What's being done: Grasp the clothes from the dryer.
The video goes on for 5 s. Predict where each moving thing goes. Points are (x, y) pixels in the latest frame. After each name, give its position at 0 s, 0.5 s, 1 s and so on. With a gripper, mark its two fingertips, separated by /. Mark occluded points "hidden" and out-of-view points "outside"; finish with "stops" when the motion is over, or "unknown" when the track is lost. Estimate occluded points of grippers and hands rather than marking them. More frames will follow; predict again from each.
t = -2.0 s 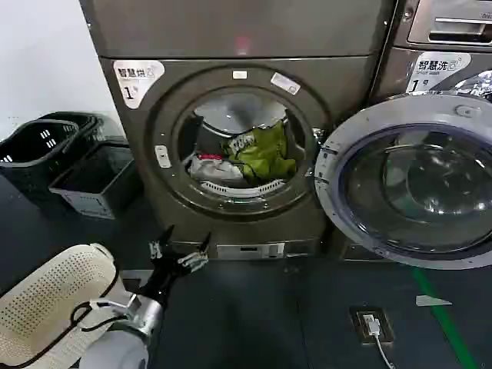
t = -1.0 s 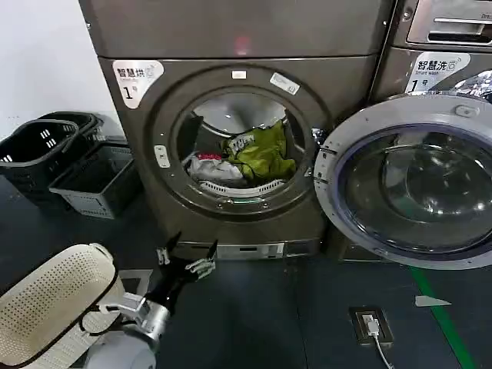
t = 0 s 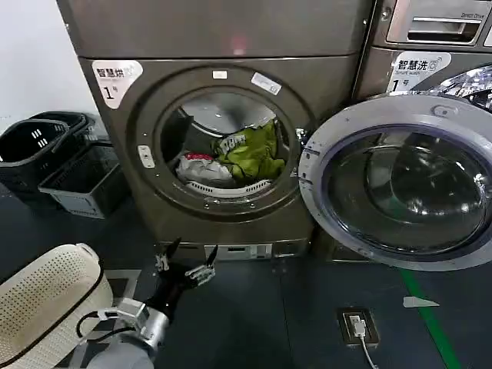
gray garment with red trim: (203, 169) (197, 169) (191, 170) (185, 170) (184, 170) (183, 172) (184, 177) (183, 182) (180, 188) (178, 195) (175, 203)
black two-finger gripper: (181, 238)/(218, 244) (180, 238)/(217, 244) (178, 237)/(215, 244) (178, 236)/(214, 244) (176, 237)/(213, 245) (172, 239)/(209, 247) stops

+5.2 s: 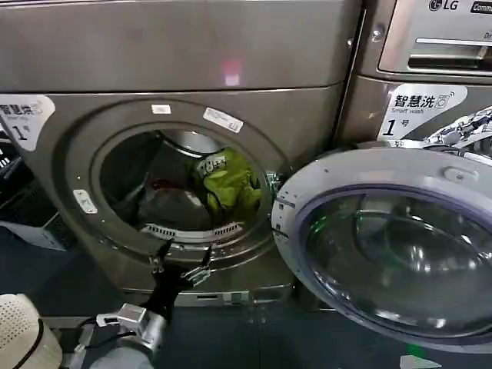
gray garment with red trim: (174, 206) (169, 218) (168, 225) (167, 232) (166, 239) stops
black two-finger gripper: (172, 238)/(211, 246) (171, 239)/(211, 246) (158, 229)/(198, 241) (146, 219)/(185, 236) (134, 208)/(172, 231) (163, 190)/(176, 222) (174, 201)/(177, 230) (178, 210)/(177, 237) (178, 211)/(174, 238) (179, 208)/(174, 235) (184, 207)/(177, 233)

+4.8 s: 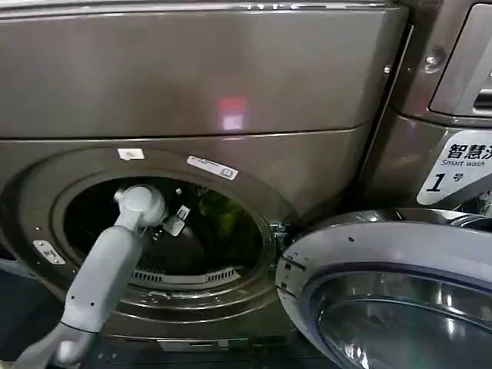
gray garment with red trim: (166, 239) (168, 240) (166, 241) (164, 241) (165, 241) (165, 241) (173, 239) (180, 237) (196, 225) (199, 218) (193, 222)
black two-finger gripper: (184, 204)/(177, 232) (184, 211)/(176, 235) (178, 217)/(173, 233) (172, 222)/(169, 231) (171, 224)/(170, 230) (172, 224)/(171, 230) (178, 220)/(177, 225) (183, 215)/(183, 221) (189, 201)/(192, 206) (186, 192)/(191, 195) (175, 203)/(180, 206)

